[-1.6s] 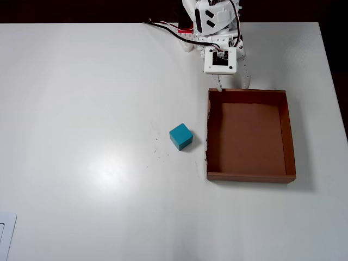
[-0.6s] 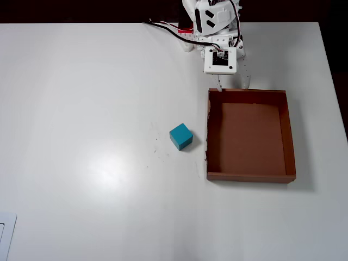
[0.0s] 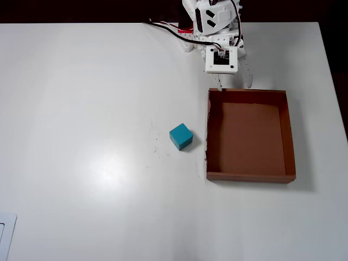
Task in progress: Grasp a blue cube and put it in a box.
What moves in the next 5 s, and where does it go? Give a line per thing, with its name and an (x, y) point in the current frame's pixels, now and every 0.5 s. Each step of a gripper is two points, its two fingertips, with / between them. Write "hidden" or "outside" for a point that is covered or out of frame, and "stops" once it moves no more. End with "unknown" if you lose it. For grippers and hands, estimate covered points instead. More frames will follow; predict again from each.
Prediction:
blue cube: (181, 136) (181, 136) (181, 136) (181, 136) (181, 136) (181, 137) (181, 137) (182, 137) (181, 139) (182, 137) (207, 127)
gripper: (225, 88)/(234, 90) (223, 89)/(230, 91) (219, 92)/(223, 95) (203, 108)/(205, 113) (187, 117)/(188, 126) (185, 125)/(186, 137) (185, 130)/(185, 140) (185, 131)/(185, 137) (184, 134)/(184, 135) (184, 133)/(184, 135) (210, 121)/(211, 122)

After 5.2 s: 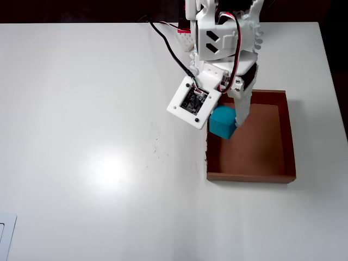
blue cube: (223, 122) hidden hidden hidden hidden hidden hidden hidden (253, 131) stops
gripper: (227, 118)/(228, 120) (252, 115)/(254, 116) (251, 125)/(253, 126) (245, 129)/(247, 130) (243, 127)/(250, 132) (245, 115)/(254, 120) (238, 92)/(244, 93) (228, 85)/(233, 85) (221, 89)/(225, 89) (223, 93)/(225, 93) (221, 88)/(222, 88)

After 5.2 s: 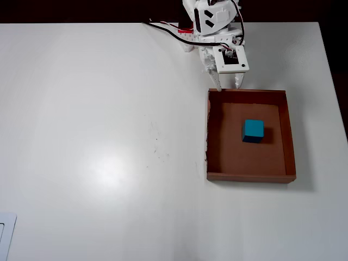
gripper: (221, 88)/(222, 88) (221, 82)/(229, 83) (220, 81)/(228, 82) (220, 81)/(228, 82) (220, 81)/(228, 82) (220, 81)/(228, 82) (220, 81)/(228, 82) (220, 81)/(228, 82) (220, 81)/(228, 82) (220, 81)/(228, 82) (224, 82)/(233, 82)

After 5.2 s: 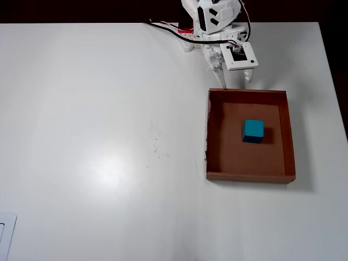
gripper: (229, 85)/(238, 85) (239, 94)/(249, 93) (228, 100)/(237, 100) (225, 101)/(234, 101) (225, 100)/(233, 101) (225, 100)/(233, 101) (224, 98)/(232, 100) (223, 97)/(231, 99) (229, 96)/(238, 97) (233, 95)/(242, 95) (238, 87)/(247, 87)

